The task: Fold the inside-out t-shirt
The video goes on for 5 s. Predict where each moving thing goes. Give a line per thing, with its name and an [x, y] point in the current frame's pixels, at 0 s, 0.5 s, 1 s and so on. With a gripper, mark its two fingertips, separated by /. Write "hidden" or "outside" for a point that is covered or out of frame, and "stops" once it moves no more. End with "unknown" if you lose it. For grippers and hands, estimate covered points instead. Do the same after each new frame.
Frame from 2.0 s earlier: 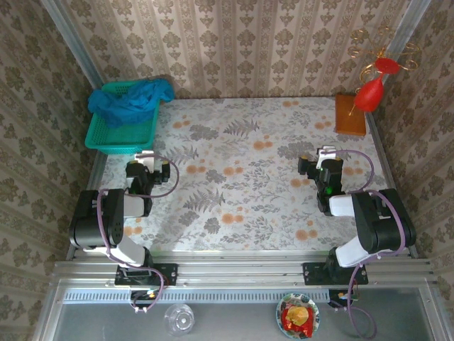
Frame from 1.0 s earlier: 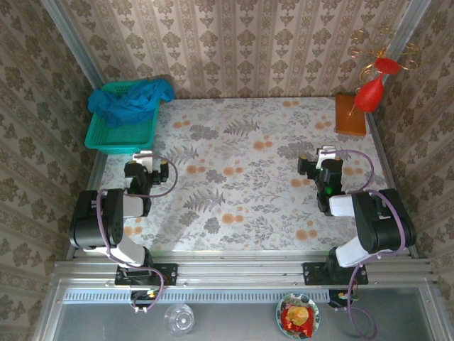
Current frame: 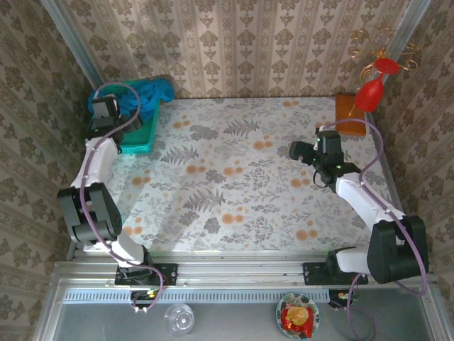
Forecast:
blue t-shirt: [131, 102] [132, 101] [133, 101] [134, 98] [135, 84] [211, 81] [281, 165] [294, 185] [294, 185] [282, 177] [266, 148]
robot's left gripper: [109, 126]/[134, 117] [116, 127]/[133, 116] [120, 117]/[130, 103] [129, 103]/[129, 103] [122, 68]/[123, 68] [192, 38]/[193, 38] [230, 134]/[240, 137] [238, 163]/[248, 164] [245, 174]/[253, 174] [237, 157]/[238, 157] [174, 104]/[174, 104]
robot's right gripper: [296, 147]/[320, 153] [283, 154]/[306, 160] [281, 145]/[305, 152] [282, 145]/[306, 153] [288, 136]/[312, 143] [305, 128]/[334, 134] [307, 150]/[336, 155] [299, 188]/[322, 194] [297, 199]/[311, 205] [299, 184]/[299, 185] [335, 126]/[336, 126]

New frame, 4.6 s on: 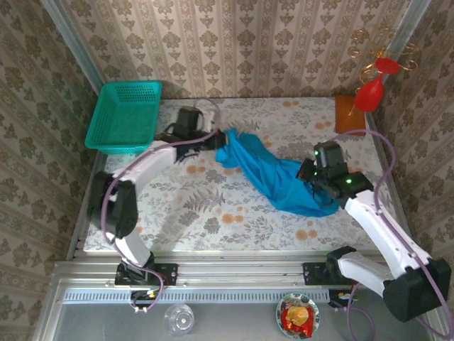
blue t-shirt: [279, 175] [263, 142] [257, 153] [253, 166] [253, 166] [254, 164] [262, 165] [272, 169] stops
robot's left gripper: [227, 141]/[227, 141] [169, 102]/[169, 102] [176, 113]/[176, 113] [180, 155]/[188, 153] [179, 155]/[186, 153] [178, 155]/[185, 153] [201, 169]/[210, 170] [228, 192]/[235, 196] [210, 189]/[219, 194] [198, 185]/[207, 189] [196, 176]/[206, 181]
robot's right gripper: [303, 170]/[303, 170] [346, 122]/[347, 122] [346, 95]/[346, 95] [301, 140]/[311, 142] [276, 204]/[290, 205] [283, 208]/[284, 208] [325, 189]/[325, 189] [327, 188]/[327, 189] [329, 188]/[330, 188] [334, 188]/[335, 188] [337, 188]/[337, 188]

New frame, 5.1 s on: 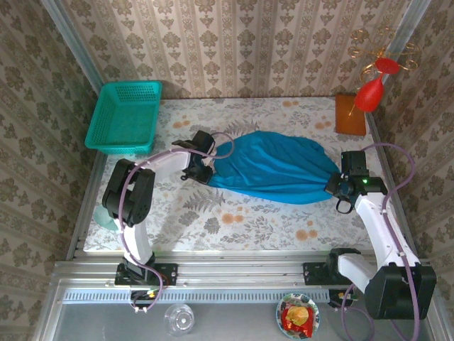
blue t-shirt: [273, 168] [272, 167] [272, 136] [294, 135] [272, 146] [249, 156] [240, 161] [240, 161] [240, 158] [242, 155] [245, 153]
robot's left gripper: [198, 176]/[205, 179] [204, 175]/[204, 175] [155, 104]/[156, 104] [155, 103]/[156, 103] [174, 161]/[175, 161] [171, 164]/[176, 162] [172, 165]/[177, 163] [172, 165]/[177, 163] [174, 165]/[179, 163] [202, 155]/[209, 156] [244, 165]/[252, 176]
robot's right gripper: [337, 188]/[337, 188] [338, 180]/[339, 180] [371, 121]/[372, 121] [400, 69]/[400, 70] [275, 79]/[282, 81] [256, 141]/[265, 140] [258, 211]/[265, 205] [254, 218]/[257, 207] [255, 216]/[255, 214] [261, 188]/[262, 188] [276, 164]/[277, 163]

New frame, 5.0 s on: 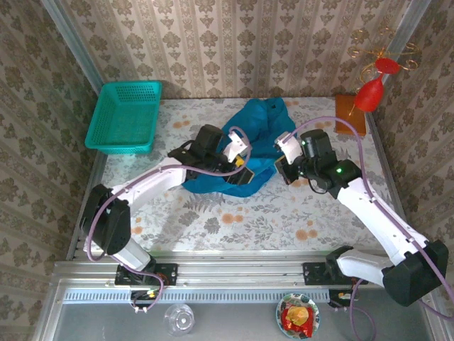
blue t-shirt: [245, 153] [249, 152] [258, 153] [261, 152] [263, 150] [262, 150] [258, 151] [253, 153] [247, 163] [241, 173] [242, 175]
robot's left gripper: [244, 165]/[253, 176] [246, 161]/[257, 178] [245, 169]/[245, 169] [253, 132]/[254, 132] [260, 139]/[261, 139] [263, 146]/[263, 147] [280, 146]/[280, 147] [281, 146]/[281, 147] [247, 128]/[247, 129] [205, 135]/[205, 135] [201, 161]/[202, 161]
robot's right gripper: [277, 163]/[277, 163] [284, 154]/[285, 154] [316, 143]/[316, 143] [302, 157]/[314, 157] [257, 189]/[261, 188] [256, 173]/[259, 173] [248, 149]/[261, 149] [234, 155]/[253, 155] [253, 169]/[255, 169] [252, 173]/[253, 173] [252, 160]/[252, 160]

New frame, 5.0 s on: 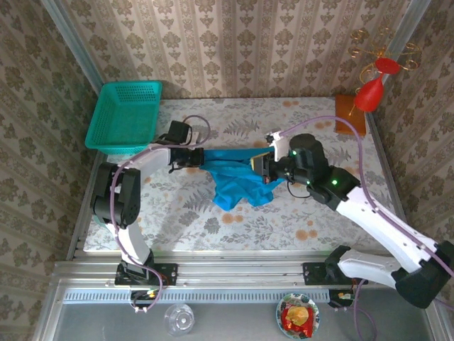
blue t-shirt: [242, 175] [243, 172] [231, 179] [230, 180] [231, 180] [230, 181] [246, 156] [264, 173] [264, 174] [256, 170] [249, 166]
robot's left gripper: [202, 161]/[202, 161] [182, 165]/[182, 165] [174, 154]/[178, 152] [207, 156]/[218, 156] [236, 175]/[242, 174] [238, 165]/[239, 165] [205, 115]/[205, 115] [227, 113]/[228, 113] [234, 151]/[245, 157] [247, 167]/[257, 180] [235, 161]/[235, 161]
robot's right gripper: [252, 160]/[252, 160] [298, 148]/[299, 148] [307, 161]/[309, 162] [250, 176]/[265, 178] [255, 179]/[265, 180] [268, 176]/[268, 176] [301, 174]/[301, 174] [297, 175]/[305, 177] [270, 185]/[285, 185] [281, 192]/[281, 192] [287, 173]/[288, 173]

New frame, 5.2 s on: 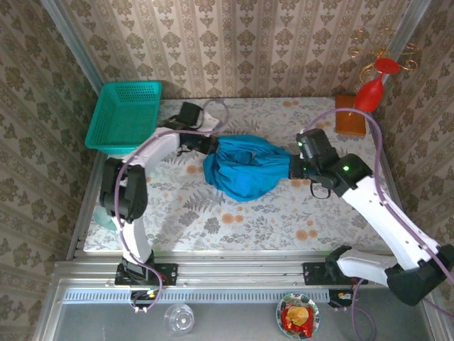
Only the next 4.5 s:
blue t-shirt: [246, 165] [246, 171] [246, 178] [245, 184] [245, 183] [246, 182] [248, 166] [249, 162] [250, 170] [252, 179]
robot's left gripper: [217, 148]/[217, 148] [202, 158]/[202, 158] [207, 166]/[208, 166] [205, 166]/[209, 164] [202, 165]/[206, 164] [207, 161]/[207, 161] [179, 132]/[180, 131] [179, 165]/[186, 165] [190, 174]/[201, 178] [180, 172]/[192, 178]
robot's right gripper: [296, 163]/[297, 163] [323, 178]/[327, 179] [257, 183]/[268, 183] [230, 186]/[241, 185] [247, 169]/[248, 169] [263, 165]/[264, 165] [307, 137]/[308, 137] [318, 169]/[319, 169] [313, 169]/[314, 169] [314, 169]/[315, 169]

